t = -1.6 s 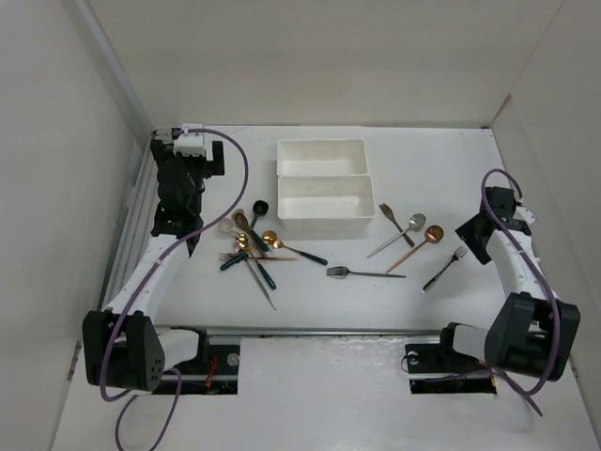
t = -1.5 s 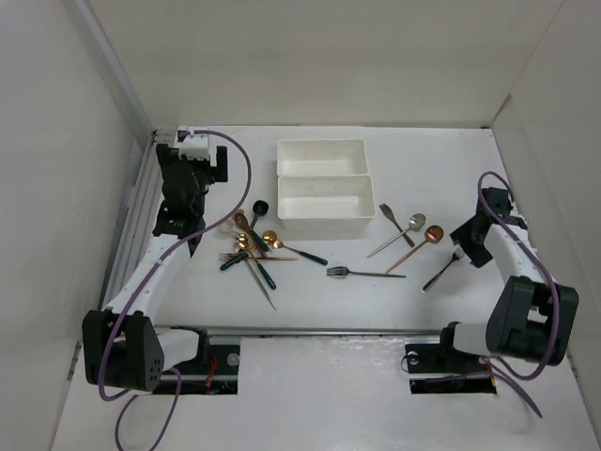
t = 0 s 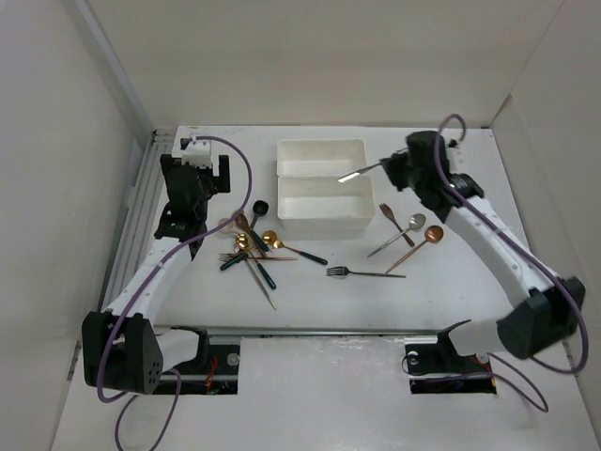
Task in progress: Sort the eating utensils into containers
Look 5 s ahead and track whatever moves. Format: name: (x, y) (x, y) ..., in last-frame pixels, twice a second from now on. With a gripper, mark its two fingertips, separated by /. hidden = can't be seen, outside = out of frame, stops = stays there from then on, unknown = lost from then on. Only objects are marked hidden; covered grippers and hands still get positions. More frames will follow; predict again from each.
short silver fork: (374, 165) (339, 189) (335, 203) (336, 210) stops
copper spoon: (416, 248) (416, 248) (416, 248) (416, 248) (416, 248) (416, 248) (403, 201) (361, 152) (337, 165) (332, 168) (332, 168)
robot's left gripper: (181, 166)/(220, 167) (177, 172)/(217, 172) (177, 174)/(217, 174) (181, 173)/(221, 174) (184, 174)/(223, 176) (185, 179)/(224, 180) (199, 193)/(231, 188) (210, 209)/(235, 199) (217, 216)/(236, 207) (245, 226)/(254, 224) (253, 244)/(270, 243)
robot's right gripper: (384, 161)/(384, 161) (335, 185)/(335, 185) (331, 176)/(342, 197) (418, 232)/(425, 244) (409, 251)/(417, 262) (410, 253)/(410, 253) (409, 206)/(409, 206) (350, 153)/(350, 153) (318, 153)/(321, 165) (322, 138)/(330, 152) (341, 148)/(354, 160)

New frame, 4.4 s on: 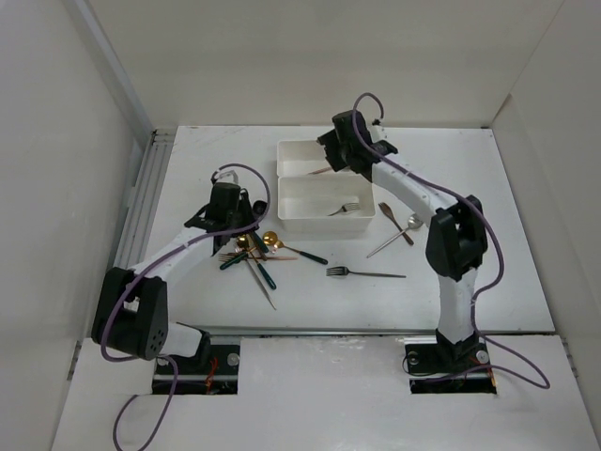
gold spoon with green handle: (256, 262) (256, 262) (259, 262) (266, 258) (256, 236) (247, 187) (297, 156) hidden hidden hidden hidden
gold spoon with green handle: (249, 251) (249, 251) (249, 251) (259, 251) stops
gold fork with green handle: (299, 252) (299, 252) (299, 252) (310, 255) stops
brown wooden spoon: (251, 236) (251, 236) hidden (287, 232) stops
gold spoon with green handle: (252, 231) hidden (252, 231) (267, 232) (272, 233) stops
robot's left gripper: (245, 225)/(255, 222) (253, 240)/(269, 239) (257, 266)/(272, 266) (268, 264)/(271, 264) (255, 258)/(259, 258) (247, 190)/(252, 190) (300, 123)/(302, 127) (310, 130)/(324, 149) (243, 105)/(273, 112) (189, 198)/(218, 190) (177, 196)/(205, 185)
robot's right gripper: (320, 141)/(328, 156) (337, 145)/(349, 157) (350, 164)/(364, 176) (367, 173)/(382, 185) (372, 172)/(387, 184) (372, 143)/(391, 153) (379, 138)/(397, 144) (389, 133)/(411, 142) (332, 160)/(358, 154) (308, 268)/(323, 252) (310, 264)/(315, 257)

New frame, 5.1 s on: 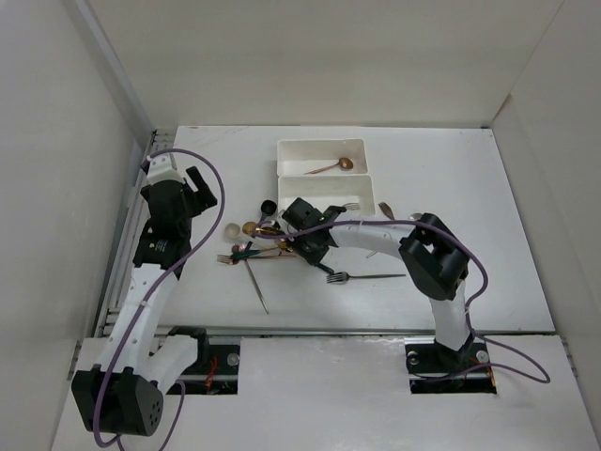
gold spoon with green handle: (262, 250) (262, 254) (259, 265) stops
gold fork with green handle: (307, 257) (301, 259) (269, 203) (308, 176) (327, 185) (331, 201) stops
beige spoon: (252, 241) (252, 241) (252, 241) (252, 241) (252, 241) (252, 241) (252, 241) (252, 241) (252, 241) (251, 236) (256, 199)
robot's left gripper: (177, 196)/(205, 185) (177, 195)/(204, 184) (175, 196)/(201, 185) (173, 198)/(200, 187) (174, 198)/(200, 187) (183, 204)/(206, 194) (193, 220)/(213, 207) (182, 232)/(200, 216) stops
robot's right gripper: (312, 262)/(314, 259) (308, 263)/(308, 262) (277, 209)/(277, 208) (312, 147)/(313, 147) (317, 191)/(317, 192) (318, 191)/(321, 207) (258, 178)/(277, 175) (250, 240)/(260, 230) (258, 247)/(264, 241) (257, 244)/(257, 244) (242, 210)/(244, 209)

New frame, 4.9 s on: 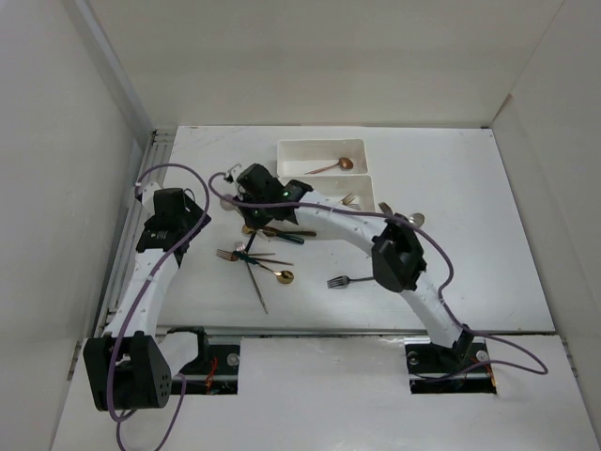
gold spoon with green handle: (263, 267) (263, 267) (263, 267) (263, 267) (263, 267) (263, 267) (263, 267) (264, 267) (269, 244) (293, 147) (322, 156)
beige spoon: (247, 216) (298, 113) (311, 147) (319, 163) (314, 172) stops
robot's left gripper: (183, 233)/(201, 217) (175, 232)/(193, 215) (174, 236)/(193, 218) (175, 235)/(194, 218) (218, 203)/(243, 220) (260, 244)/(251, 267) (260, 258)/(254, 269) (257, 264)/(255, 267) (262, 251)/(261, 256) (292, 145)/(294, 150) (318, 149)/(322, 157)
robot's right gripper: (248, 224)/(249, 223) (289, 117)/(290, 118) (304, 147)/(304, 149) (312, 154)/(313, 163) (309, 138)/(318, 155) (308, 140)/(325, 145) (330, 143)/(347, 148) (331, 149)/(348, 153) (334, 146)/(351, 151) (383, 131)/(397, 140) (395, 150)/(410, 159)

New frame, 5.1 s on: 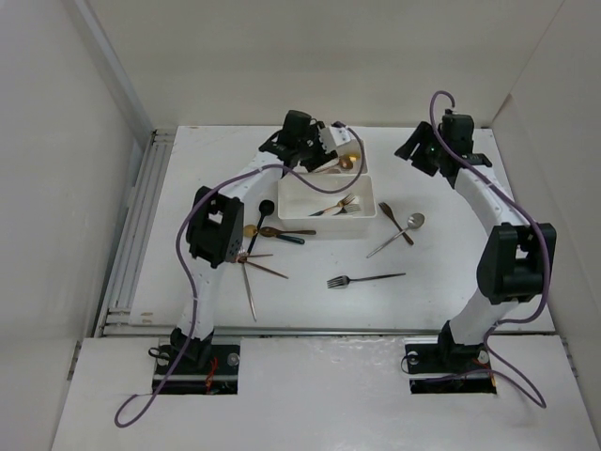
silver spoon: (397, 235) (397, 235) (397, 235) (396, 236) (398, 237) (406, 170) (370, 135) (325, 150) (318, 164) (317, 170) (316, 171)
robot's left gripper: (316, 144)/(323, 159) (293, 115)/(312, 134) (245, 134)/(270, 144) (234, 147)/(261, 156) (229, 147)/(256, 154) (222, 146)/(250, 153) (210, 147)/(238, 153) (205, 153)/(232, 157) (205, 151)/(232, 155) (205, 158)/(233, 161) (200, 161)/(229, 165)
robot's right gripper: (396, 153)/(411, 162) (403, 190)/(414, 196) (385, 223)/(395, 234) (387, 233)/(394, 242) (394, 239)/(394, 239) (420, 181)/(420, 181) (362, 114)/(362, 114) (322, 153)/(322, 153) (309, 143)/(320, 164) (318, 205)/(337, 184) (347, 291)/(348, 269)

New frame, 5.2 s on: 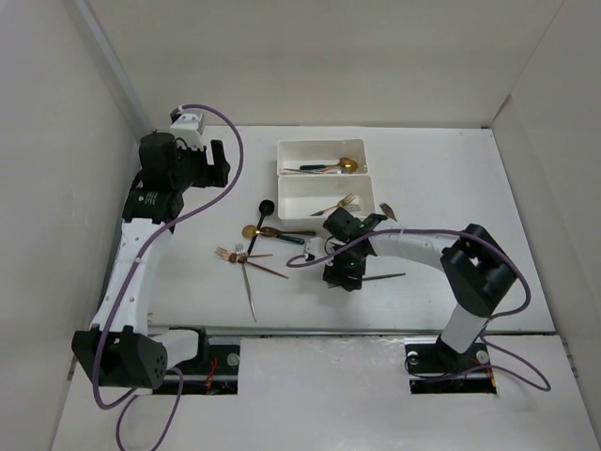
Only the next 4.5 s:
black fork: (365, 279) (347, 274) (319, 252) (323, 194) (326, 188) (330, 205) (332, 210) stops
robot's left gripper: (199, 162)/(228, 165) (198, 165)/(228, 168) (197, 166)/(227, 170) (190, 166)/(219, 168) (191, 167)/(220, 169) (192, 169)/(221, 171) stops
robot's right gripper: (348, 290)/(349, 272) (340, 274)/(340, 274) (311, 256)/(311, 256) (310, 159)/(310, 159) (335, 183)/(335, 183) (330, 192)/(333, 205) (304, 161)/(331, 162) (399, 195)/(422, 185) (400, 230)/(418, 219) (403, 233)/(403, 233)

